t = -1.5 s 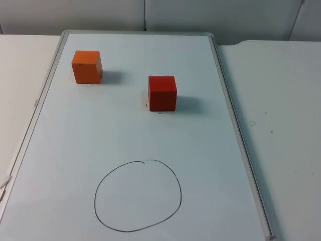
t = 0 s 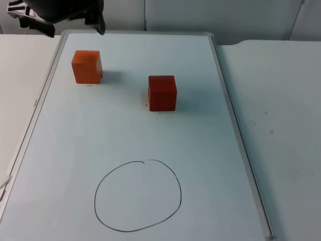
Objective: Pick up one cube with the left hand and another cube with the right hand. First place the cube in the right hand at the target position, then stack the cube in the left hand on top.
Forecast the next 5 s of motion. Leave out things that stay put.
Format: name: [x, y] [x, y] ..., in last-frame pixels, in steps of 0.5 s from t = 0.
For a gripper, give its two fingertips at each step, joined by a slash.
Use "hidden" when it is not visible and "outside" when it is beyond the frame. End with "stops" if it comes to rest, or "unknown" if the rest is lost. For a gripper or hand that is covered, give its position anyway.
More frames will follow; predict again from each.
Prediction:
orange cube: [87, 67] [87, 67] [87, 67] [82, 48] [69, 0] hidden hidden hidden hidden hidden hidden
left gripper: [53, 37]/[102, 34] [62, 63]/[108, 61] [67, 71]/[109, 70] [69, 71]/[108, 70] outside outside outside outside outside outside outside

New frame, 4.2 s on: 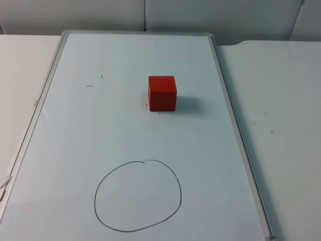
red cube: [162, 93] [162, 93] [162, 93] [162, 93] [166, 77] hidden hidden [317, 139] [303, 131] [235, 124] [168, 176]
right gripper: outside outside [174, 22]/[224, 27] [153, 76]/[201, 77] [150, 84]/[188, 82] outside outside [311, 158]/[320, 171] [295, 153]/[320, 165] [236, 118]/[266, 151] [156, 162]/[181, 200]

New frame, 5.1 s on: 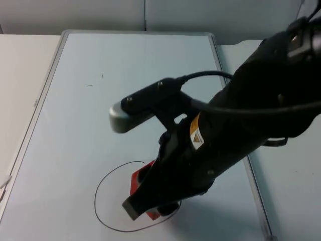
orange cube: hidden hidden hidden hidden hidden hidden hidden hidden [41, 31] [144, 108] [137, 129]
red cube: [155, 189] [141, 186] stops
left gripper: outside outside outside outside outside outside outside outside outside [124, 121]/[156, 79] [122, 143]/[152, 104]
right gripper: [140, 176]/[164, 212] [121, 174]/[143, 207] [121, 179]/[144, 210] [111, 117]/[139, 155] [102, 67]/[135, 112] outside outside outside outside outside outside

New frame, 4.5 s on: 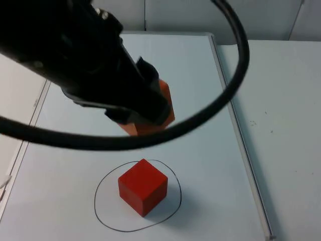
orange cube: [144, 108] [137, 129] [131, 149] [144, 163] [143, 166] stops
left gripper: [124, 121]/[156, 79] [122, 143]/[152, 104] [120, 165]/[149, 129] [137, 184]/[166, 149] [137, 189]/[164, 154] [138, 192]/[165, 157] [142, 179]/[171, 141] [147, 150]/[180, 107] outside outside outside

